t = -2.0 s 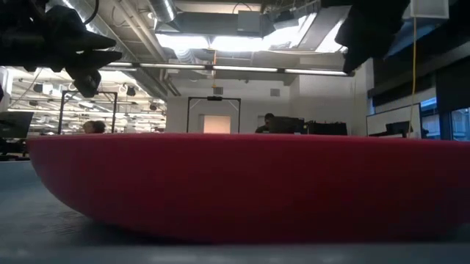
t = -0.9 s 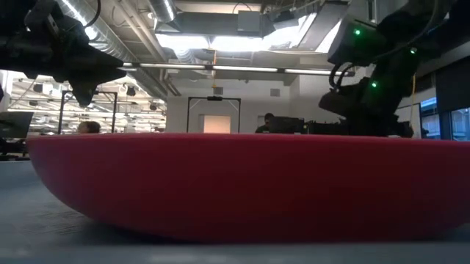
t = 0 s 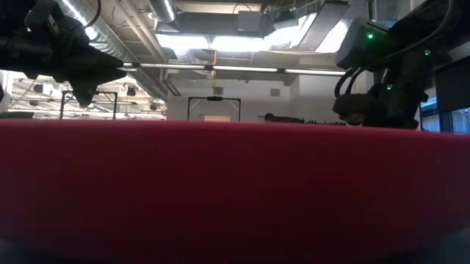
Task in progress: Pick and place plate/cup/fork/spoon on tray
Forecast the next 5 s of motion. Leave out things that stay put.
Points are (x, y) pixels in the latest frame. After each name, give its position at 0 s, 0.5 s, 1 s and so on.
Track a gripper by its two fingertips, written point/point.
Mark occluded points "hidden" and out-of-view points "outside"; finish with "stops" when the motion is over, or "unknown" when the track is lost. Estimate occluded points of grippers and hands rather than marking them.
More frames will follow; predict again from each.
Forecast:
robot's left gripper: (125, 71)/(123, 64) (125, 71)/(123, 64) (125, 71)/(123, 64) (125, 71)/(122, 64) (125, 71)/(123, 64) (125, 71)/(123, 65) (125, 72)/(123, 65) outside (24, 35)/(20, 21) outside outside
robot's right gripper: (351, 165)/(353, 166) (343, 157)/(345, 157) (314, 103)/(315, 106) (343, 85)/(340, 87) (380, 43)/(376, 46) (382, 48)/(378, 51) (381, 77)/(378, 80) stops

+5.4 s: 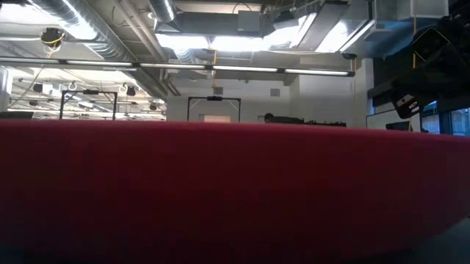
translucent pink cup: hidden hidden hidden hidden hidden hidden hidden (73, 101) (76, 115) (92, 118) (93, 118)
robot's left gripper: outside outside outside outside outside outside outside (80, 52)/(80, 52) (103, 95)/(103, 95) (128, 100)/(126, 99) (128, 88)/(127, 86)

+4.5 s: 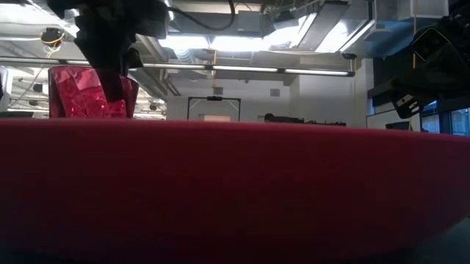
robot's left gripper: (128, 100)/(126, 99) (128, 88)/(127, 86) (126, 55)/(125, 52) (110, 25)/(108, 19) outside (97, 4)/outside (88, 12)/(82, 8) (93, 28)/(87, 24) (98, 37)/(92, 33) (103, 46)/(99, 42) (102, 52)/(97, 49)
robot's right gripper: (381, 75)/(378, 78) (381, 75)/(378, 77) (381, 75)/(378, 78) (381, 75)/(378, 77) (381, 75)/(378, 78) (381, 75)/(378, 78) (381, 75)/(378, 78) (381, 75)/(378, 78) (381, 75)/(378, 78) (380, 38)/(377, 41) (382, 53)/(378, 56)

